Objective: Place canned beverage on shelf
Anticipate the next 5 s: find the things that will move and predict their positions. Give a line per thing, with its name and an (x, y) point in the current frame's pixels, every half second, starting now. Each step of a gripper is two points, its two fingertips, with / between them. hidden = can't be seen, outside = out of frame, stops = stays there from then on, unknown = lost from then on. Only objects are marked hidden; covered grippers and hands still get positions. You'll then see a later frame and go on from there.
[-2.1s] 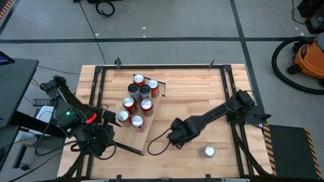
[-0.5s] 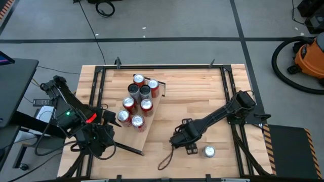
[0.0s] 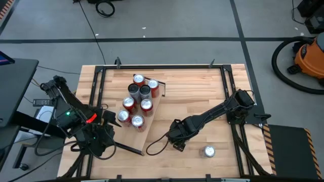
robot's right gripper: (180, 143)/(186, 131) (183, 145)/(187, 132) (181, 143)/(185, 133) (171, 141)/(175, 130) (172, 141)/(176, 131) (184, 138)/(189, 128) (183, 137)/(188, 125) (181, 138)/(184, 125) (183, 138)/(188, 125) (184, 135)/(188, 123) (182, 135)/(186, 123)

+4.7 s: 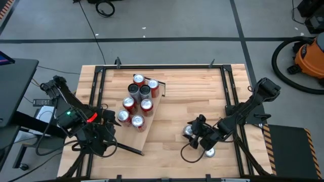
silver beverage can: (188, 132) (188, 131) (175, 133) (159, 135) (153, 140) (149, 142) (141, 144) (140, 140) (138, 139) stops
robot's left gripper: (121, 126)/(116, 143) (121, 126)/(116, 143) (119, 126)/(115, 143) (115, 126)/(111, 143) stops
robot's right gripper: (183, 135)/(188, 123) (181, 135)/(184, 124) (169, 136)/(172, 126) (151, 139)/(155, 127) (145, 146)/(147, 133) (141, 148)/(142, 134) (131, 150)/(133, 136) (131, 145)/(134, 132) (129, 146)/(132, 132) (127, 146)/(130, 130) (125, 146)/(126, 129)

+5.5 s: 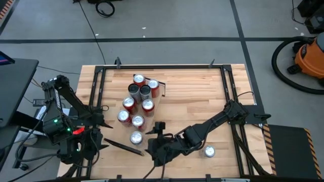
silver beverage can: (137, 139) (137, 139) (132, 136) (129, 134) (128, 131) (128, 131) (125, 132) stops
robot's left gripper: (113, 128)/(109, 145) (113, 129)/(109, 147) (113, 129)/(109, 147) (117, 138)/(110, 156) (123, 137)/(117, 155) (128, 133)/(122, 150) (122, 135)/(115, 152) (120, 135)/(113, 151) stops
robot's right gripper: (145, 150)/(145, 134) (148, 155)/(147, 139) (141, 157)/(140, 142) (134, 155)/(134, 139) (133, 154)/(133, 139) (137, 157)/(137, 142) (137, 156)/(137, 141) (136, 157)/(135, 141) (135, 156)/(134, 141) (130, 153)/(130, 138) (127, 151)/(127, 135)

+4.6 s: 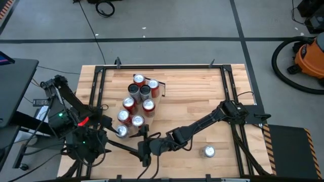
silver beverage can: (207, 152) (207, 152) (207, 152) (207, 152) (207, 152) hidden hidden hidden (206, 151) (201, 150) (196, 148)
robot's right gripper: (130, 152)/(129, 137) (127, 151)/(126, 135) (128, 151)/(128, 136) (137, 152)/(137, 137) (163, 155)/(167, 141) (191, 155)/(198, 143) (201, 158)/(210, 148) (209, 155)/(218, 145) (217, 156)/(226, 146) (204, 157)/(213, 149) (192, 154)/(200, 146)

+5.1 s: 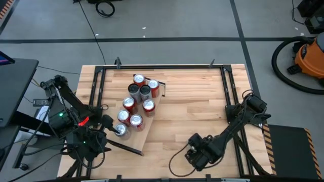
silver beverage can: (195, 148) (189, 142) (182, 136) hidden (185, 141) (185, 141) (182, 141) (175, 142) (166, 144) (163, 146) (163, 146)
robot's right gripper: (190, 152)/(199, 144) (182, 143)/(191, 136) (176, 136)/(185, 126) (185, 130)/(193, 120) (192, 136)/(200, 127) (196, 139)/(203, 131) (189, 143)/(194, 134) (175, 147)/(180, 138) (169, 151)/(173, 142) (168, 160)/(170, 150) (175, 141)/(177, 132)

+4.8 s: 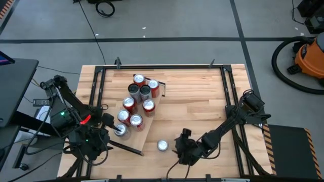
silver beverage can: (163, 146) (163, 146) (163, 146) (163, 146) (163, 146) (163, 146) (163, 146) (163, 146) (163, 145) (160, 141) (157, 136)
robot's left gripper: (121, 131)/(113, 148) (122, 129)/(116, 146) (125, 120)/(123, 138) (130, 108)/(132, 126) (133, 108)/(136, 125) (139, 113)/(143, 130) (139, 112)/(144, 129) (139, 112)/(145, 128) (139, 112)/(144, 128) (139, 111)/(144, 128) (139, 106)/(144, 123)
robot's right gripper: (172, 150)/(174, 140) (173, 138)/(174, 130) (172, 128)/(172, 120) (176, 121)/(175, 114) (173, 134)/(169, 123) (172, 145)/(163, 136) (170, 151)/(158, 141) (167, 157)/(154, 147) (165, 155)/(153, 147) (158, 150)/(151, 142) (156, 148)/(152, 137)

